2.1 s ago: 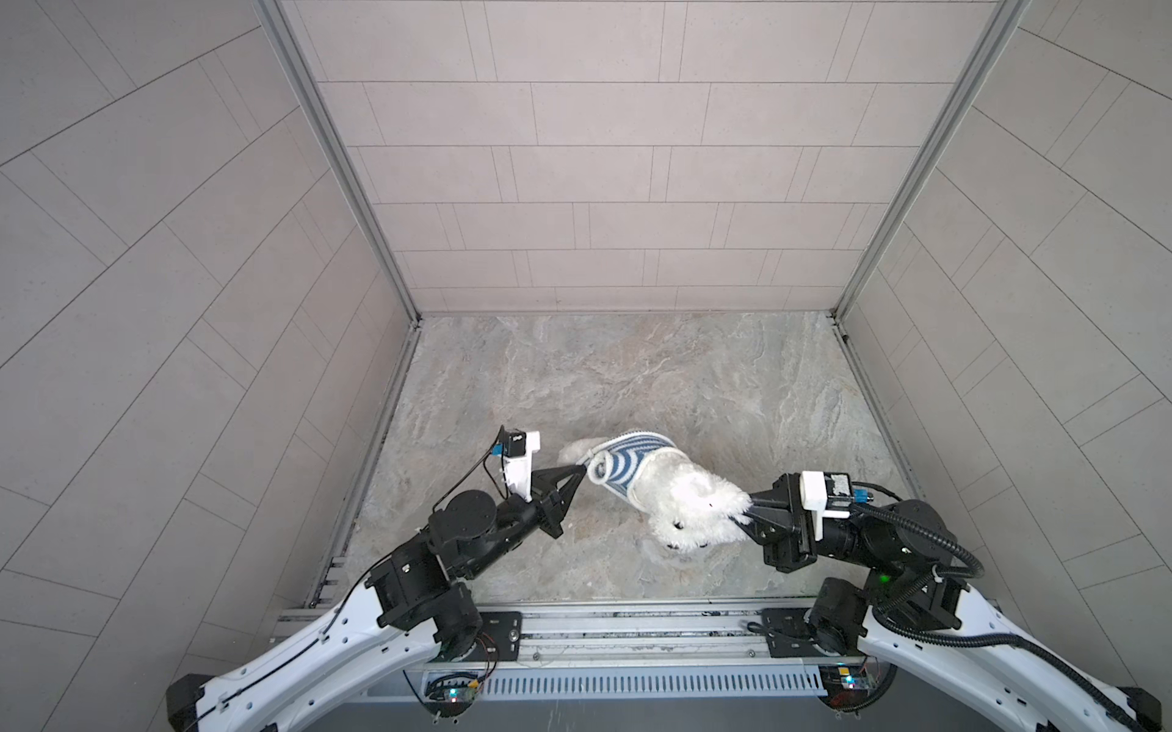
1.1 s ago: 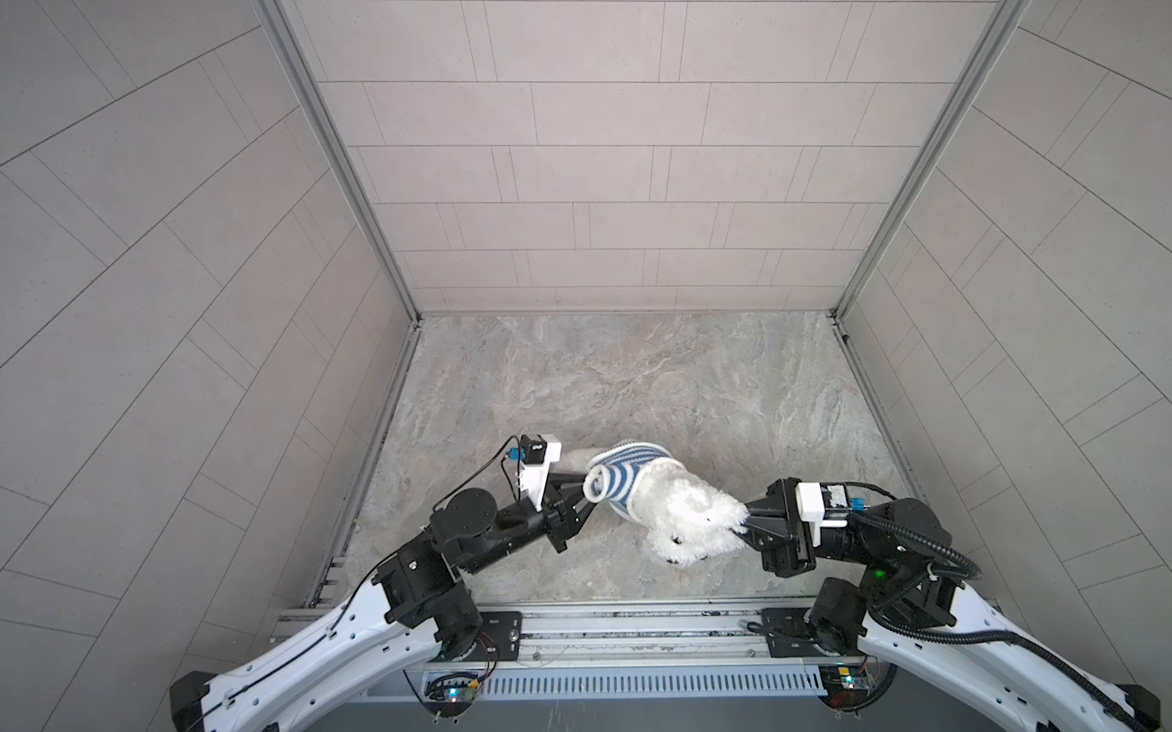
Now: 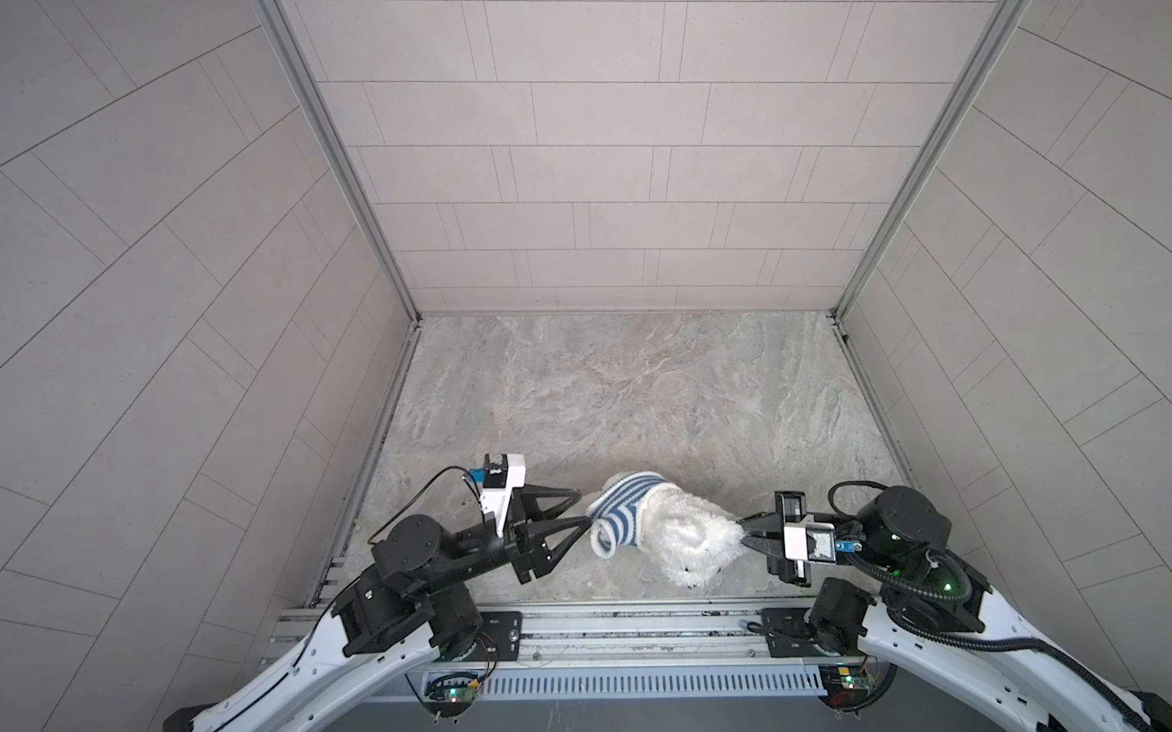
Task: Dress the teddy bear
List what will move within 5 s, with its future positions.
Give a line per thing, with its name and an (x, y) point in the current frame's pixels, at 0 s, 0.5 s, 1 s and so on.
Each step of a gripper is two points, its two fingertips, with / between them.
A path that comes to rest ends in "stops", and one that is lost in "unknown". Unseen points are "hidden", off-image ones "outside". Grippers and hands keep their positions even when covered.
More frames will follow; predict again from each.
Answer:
left gripper: (580, 494)/(592, 522) (584, 489)/(593, 507) (601, 495)/(603, 504) (596, 492)/(596, 497) (583, 485)/(583, 491) (598, 490)/(595, 495) (606, 492)/(603, 498) (606, 494)/(603, 501) (605, 503)/(603, 510) (604, 511)/(603, 518) (603, 520)/(603, 527)
right gripper: (738, 522)/(740, 540) (756, 523)/(762, 542) (755, 522)/(759, 540) (760, 521)/(763, 541) (765, 520)/(769, 542) (765, 518)/(767, 540) (760, 514)/(760, 536) (755, 512)/(755, 534) (751, 514)/(751, 534) stops

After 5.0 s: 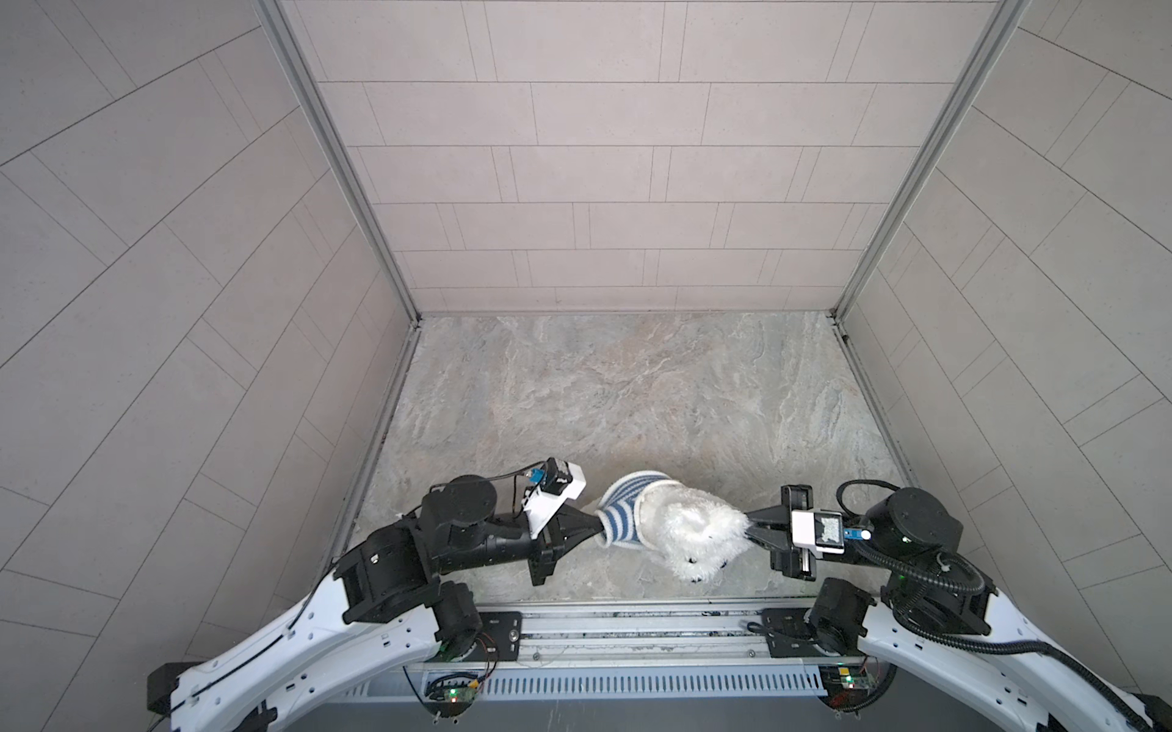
white teddy bear: (676, 523) (678, 520) (678, 517) (678, 516) (679, 514) (683, 514) (682, 510) (661, 493) (642, 483) (638, 469) (637, 453)
blue and white striped sweater: (630, 505) (633, 501) (635, 496) (635, 492) (641, 492) (650, 490) (649, 486) (629, 494) (614, 492) (621, 477) (633, 461)
left gripper: (603, 520)/(603, 527) (606, 508)/(612, 530) (607, 502)/(613, 524) (604, 496)/(610, 516) (613, 498)/(621, 514) (626, 500)/(632, 516) (625, 497)/(629, 507) (607, 492)/(611, 499) (605, 486)/(609, 493) (611, 471)/(615, 478) (618, 454)/(621, 461)
right gripper: (744, 516)/(745, 533) (745, 516)/(747, 533) (745, 515)/(746, 533) (745, 514)/(745, 533) (742, 511)/(742, 531) (744, 511)/(744, 531) (744, 508)/(742, 528) (720, 478)/(715, 492) (723, 441)/(704, 468) (697, 453)/(677, 482) (661, 477)/(644, 504)

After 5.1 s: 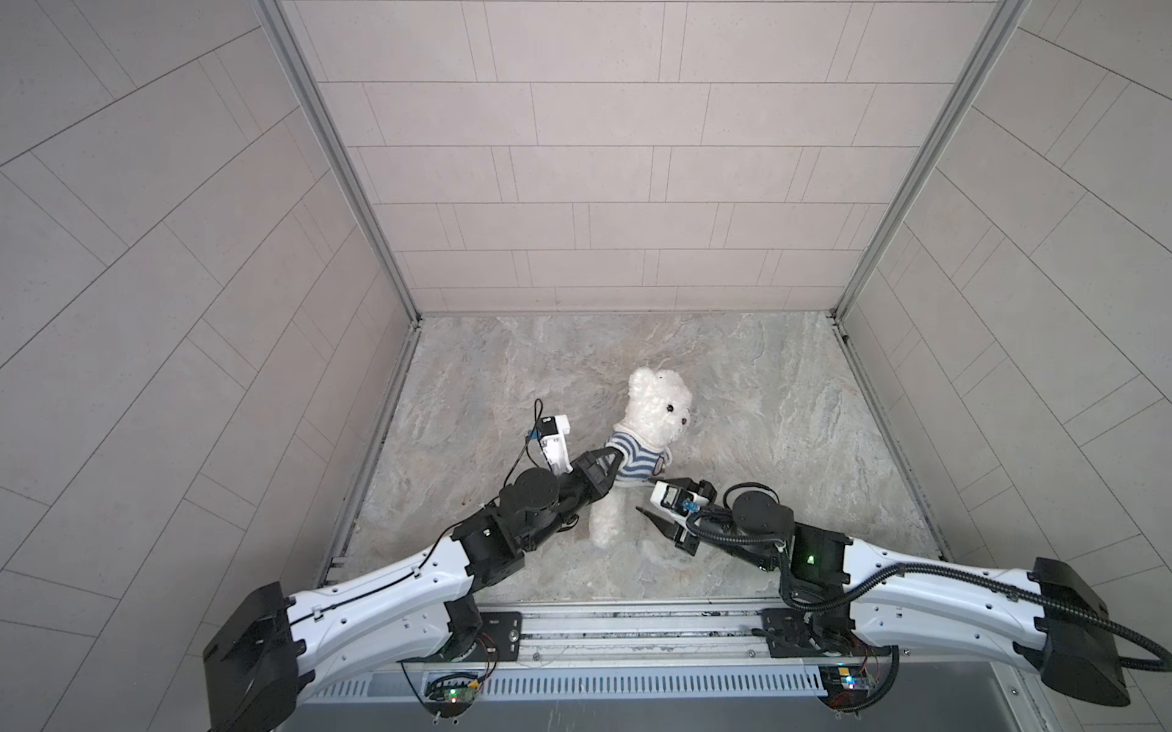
white teddy bear: (637, 450) (645, 456) (632, 468) (637, 483) (643, 498) (648, 512) (671, 521) (687, 523) stops
blue and white striped sweater: (635, 457) (641, 463) (634, 474) (638, 487) (643, 500) (648, 512) (668, 518) (683, 518) stops
left gripper: (619, 450)/(623, 457) (632, 456)/(634, 463) (621, 467)/(621, 472) (621, 473)/(621, 479) (622, 480)/(622, 486) (623, 487)/(623, 492) (615, 510)/(615, 516) (614, 531)/(614, 536) (636, 525)/(636, 532) stops
right gripper: (654, 481)/(637, 509) (646, 481)/(639, 498) (674, 481)/(670, 492) (679, 486)/(676, 495) (685, 490)/(682, 498) (690, 494)/(689, 501) (679, 517)/(674, 525) (668, 534)/(661, 544) stops

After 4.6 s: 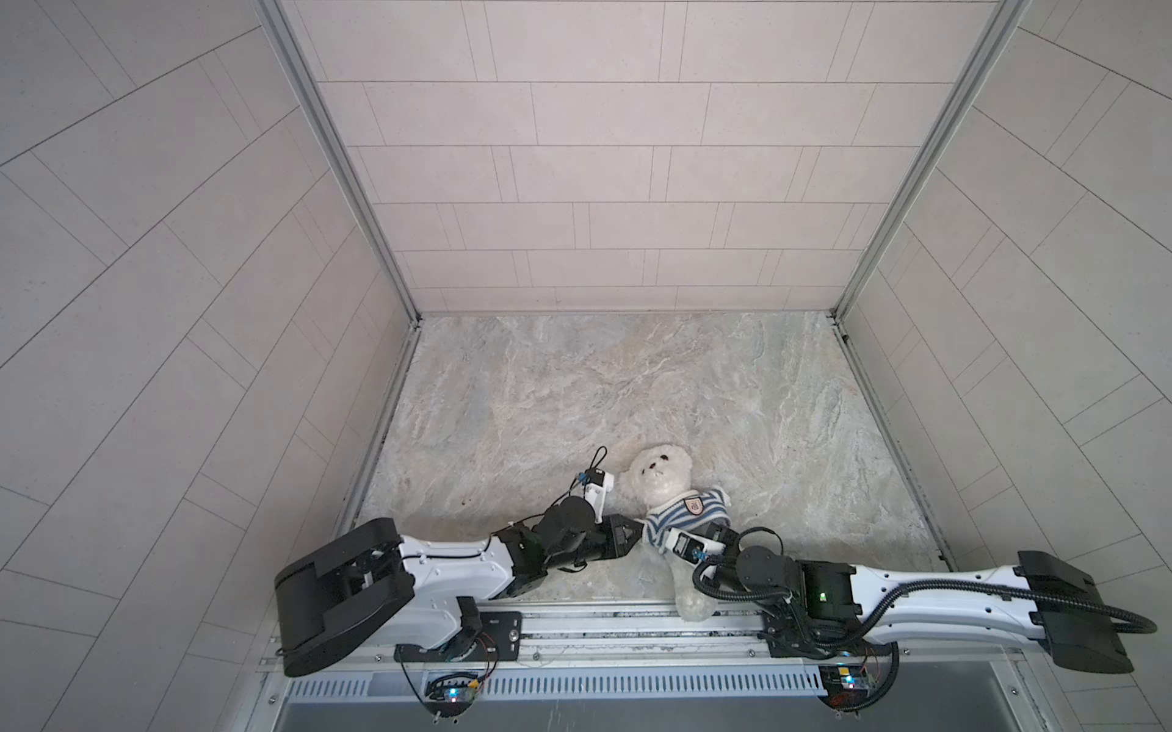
white teddy bear: (687, 523) (687, 523) (687, 523) (687, 523) (690, 523) (695, 523) (698, 522) (692, 522) (670, 516) (641, 519) (632, 522)
blue and white striped sweater: (687, 518) (687, 518) (687, 518) (687, 518) (690, 518) (698, 519) (701, 518) (692, 516) (668, 511) (642, 518) (634, 523)
left gripper: (645, 523)/(645, 531) (641, 523)/(641, 531) (642, 520)/(642, 529) (644, 518)/(644, 527) (647, 518)/(647, 529) (654, 513)/(654, 523) (657, 510)/(657, 520) (648, 509)/(647, 520) (624, 512)/(622, 520) (612, 510)/(610, 517) (612, 512)/(610, 518)
right gripper: (676, 529)/(668, 540) (674, 529)/(667, 540) (674, 530)/(667, 541) (674, 531)/(667, 542) (674, 531)/(667, 542) (677, 531)/(670, 542) (682, 527)/(675, 537) (692, 525)/(685, 535) (700, 518)/(693, 529) (680, 519)/(674, 532) (661, 516)/(646, 542)

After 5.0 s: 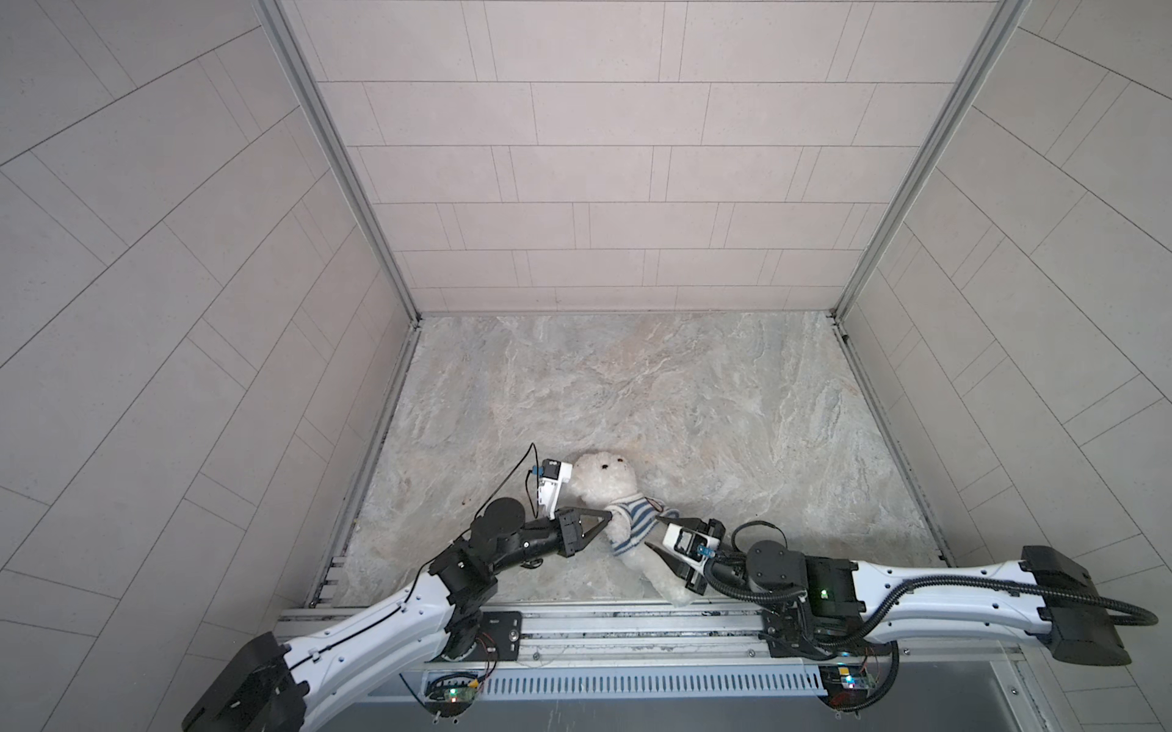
left gripper: (612, 512)/(610, 518) (619, 516)/(617, 523) (604, 527)/(603, 534) (608, 536)/(607, 544) (603, 538)/(601, 546) (605, 550)/(603, 557) (601, 552)/(599, 560) (591, 540)/(589, 550) (589, 526)/(586, 535) (590, 512)/(586, 522) (617, 513)/(613, 525)
right gripper: (661, 516)/(646, 542) (643, 531)/(634, 544) (634, 527)/(624, 538) (628, 530)/(619, 541) (631, 531)/(622, 542) (647, 524)/(638, 535) (649, 537)/(640, 547) (642, 543)/(635, 553) (641, 518)/(635, 530) (640, 494)/(636, 508) (654, 486)/(648, 502)

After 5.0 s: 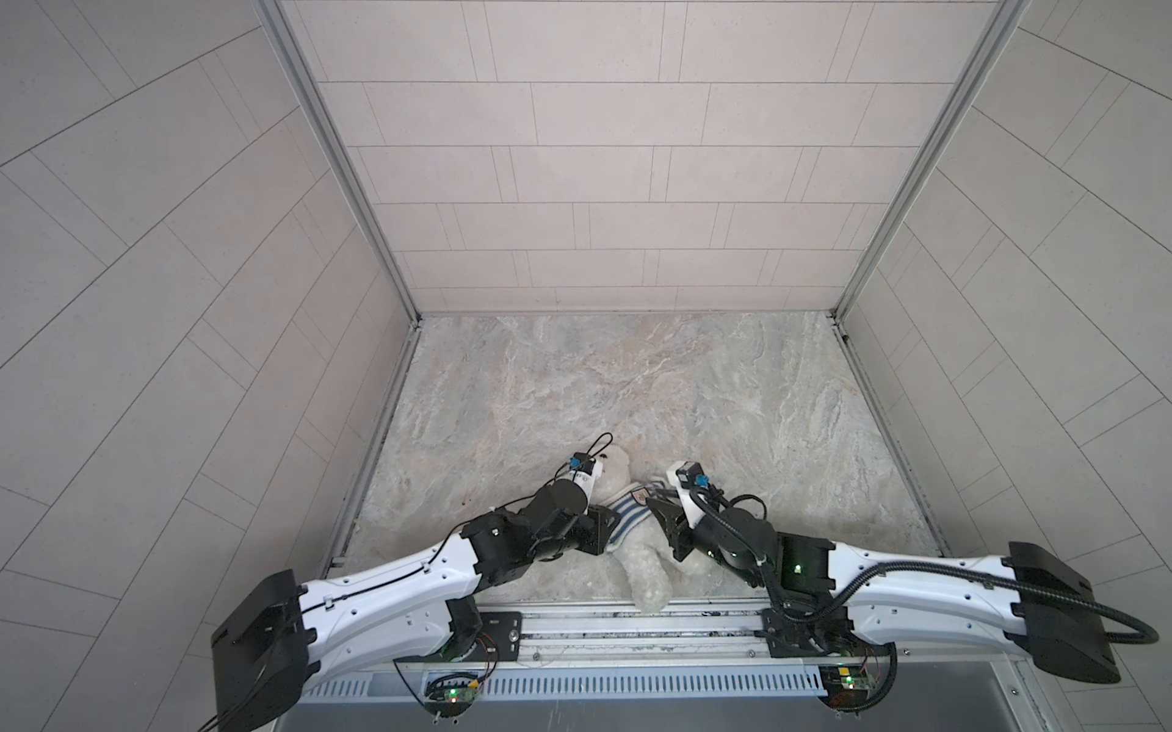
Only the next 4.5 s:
left gripper: (617, 512)/(613, 525) (613, 516)/(610, 529) (600, 507)/(598, 521) (591, 493)/(588, 508) (615, 499)/(609, 512) (631, 509)/(625, 522) (626, 512)/(621, 523) stops
right gripper: (650, 487)/(645, 503) (707, 478)/(694, 487) (669, 489)/(657, 509) (648, 502)/(634, 524) (674, 487)/(654, 503) (686, 467)/(667, 476) (665, 457)/(646, 467) (653, 459)/(641, 467) stops

